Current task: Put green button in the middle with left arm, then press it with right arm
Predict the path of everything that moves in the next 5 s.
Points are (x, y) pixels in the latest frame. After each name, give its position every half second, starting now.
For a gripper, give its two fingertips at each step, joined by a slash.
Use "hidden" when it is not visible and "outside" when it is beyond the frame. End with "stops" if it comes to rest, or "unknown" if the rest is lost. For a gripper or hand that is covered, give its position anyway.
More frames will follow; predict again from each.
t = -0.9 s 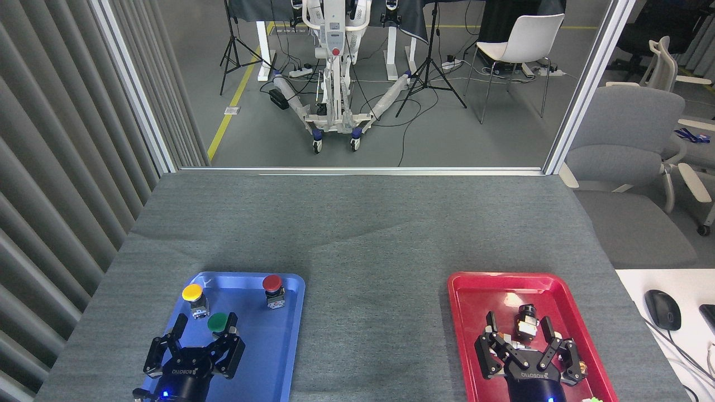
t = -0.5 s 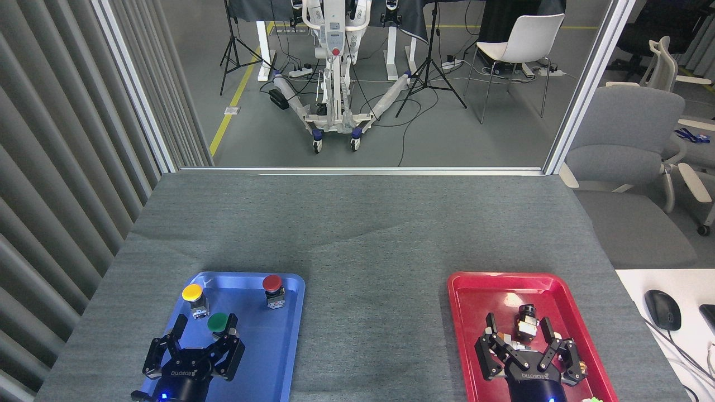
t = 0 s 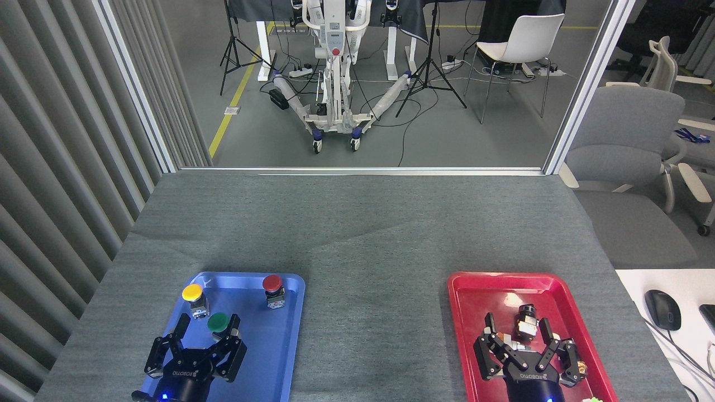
robot's left gripper: (187, 312)/(232, 311) (184, 312)/(230, 313) (186, 310)/(231, 312) (186, 310)/(232, 311) (186, 310)/(231, 311) (211, 318)/(257, 313) (216, 337)/(262, 329) (212, 337)/(257, 327) (209, 327)/(247, 316) (212, 324)/(238, 317) (225, 323)/(225, 323)
robot's right gripper: (541, 319)/(491, 315) (536, 320)/(486, 316) (533, 320)/(483, 318) (530, 325)/(481, 322) (524, 324)/(475, 322) (522, 327)/(473, 325) (524, 327)/(475, 325) (525, 327)/(476, 325) (528, 326)/(479, 325) (533, 335)/(484, 335) (536, 336)/(486, 336)

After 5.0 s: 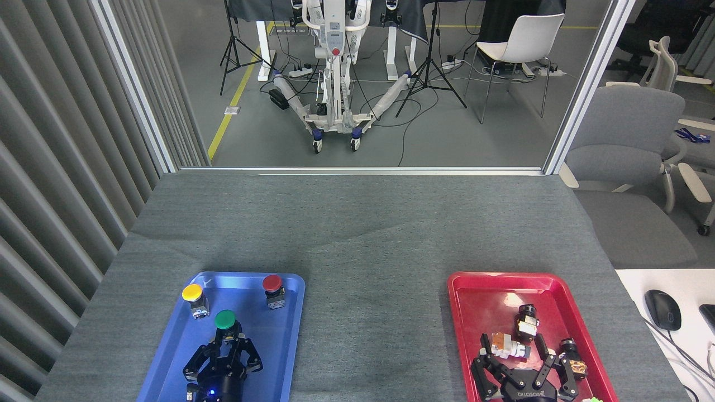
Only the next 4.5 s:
green push button: (228, 326) (328, 317) (375, 325) (387, 335) stops
robot's left gripper: (227, 322)/(227, 322) (319, 306)/(319, 306) (381, 320)/(381, 320) (387, 328)/(393, 333) (371, 318)/(406, 346) (337, 307)/(377, 331) (199, 331)/(248, 335) (177, 327)/(227, 326) (139, 318)/(191, 316) (138, 320)/(189, 317)
robot's right gripper: (536, 336)/(486, 336) (533, 337)/(483, 337) (525, 337)/(476, 338) (505, 338)/(457, 340) (474, 330)/(435, 333) (449, 322)/(429, 324) (415, 313)/(415, 313) (387, 321)/(387, 321) (387, 325)/(387, 325) (447, 302)/(403, 307)

